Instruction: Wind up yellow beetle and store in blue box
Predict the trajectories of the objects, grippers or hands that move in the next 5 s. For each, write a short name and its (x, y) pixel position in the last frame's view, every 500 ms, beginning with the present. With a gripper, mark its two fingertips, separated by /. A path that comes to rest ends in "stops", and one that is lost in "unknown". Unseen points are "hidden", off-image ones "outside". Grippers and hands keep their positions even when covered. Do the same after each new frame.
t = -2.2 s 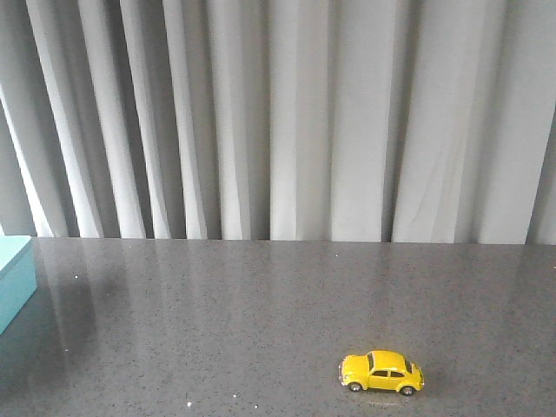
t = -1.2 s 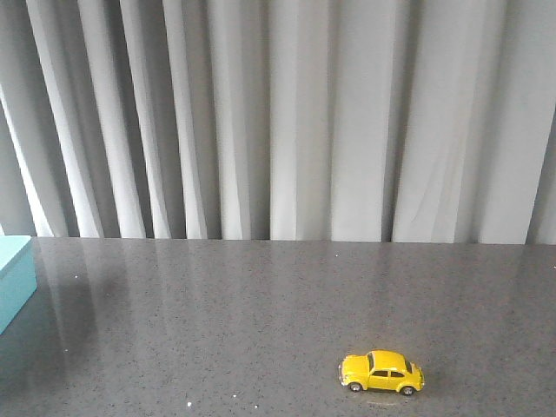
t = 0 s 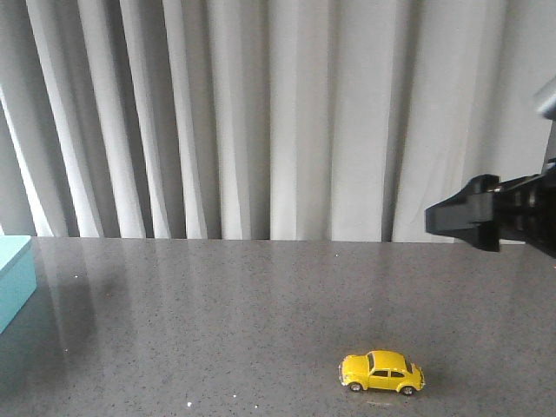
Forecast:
yellow toy beetle car: (381, 373) (381, 373) (381, 373) (381, 373) (381, 373) (410, 374) (455, 377) (501, 380) (459, 376) (416, 372) (219, 348)
robot's right gripper: (436, 221)/(485, 226) (386, 316)/(435, 315) (372, 341)/(418, 340) (372, 357)/(417, 358) (375, 362)/(413, 363) (399, 365)/(433, 366) (450, 370)/(485, 370) (496, 377)/(528, 371) (544, 369)/outside (488, 124)/(517, 131) outside

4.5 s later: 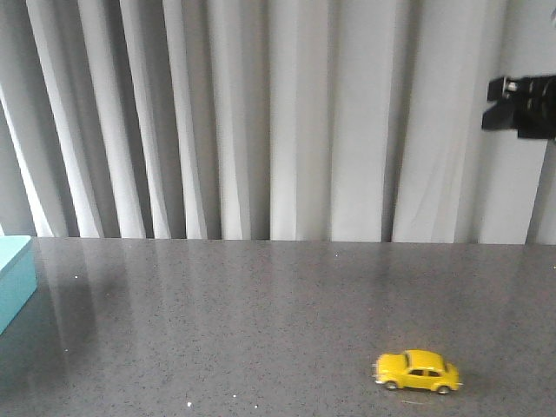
yellow toy beetle car: (417, 372) (220, 348) (63, 328) stops
robot's left gripper: outside outside outside outside outside outside outside outside (29, 234)/(45, 251) (38, 267)/(61, 286) (49, 319)/(69, 340)
robot's right gripper: (488, 124)/(517, 131) outside outside outside stops

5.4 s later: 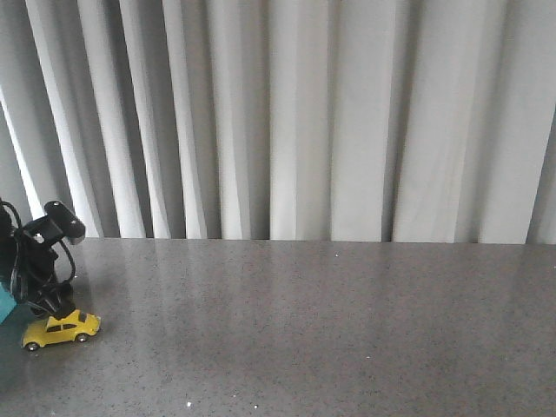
yellow toy beetle car: (63, 328) (64, 328) (72, 274) (76, 242) hidden hidden hidden hidden hidden hidden hidden
robot's left gripper: (57, 297)/(77, 318) (69, 328)/(87, 348) (80, 306)/(98, 321) (15, 186)/(43, 197) outside outside outside outside outside outside outside

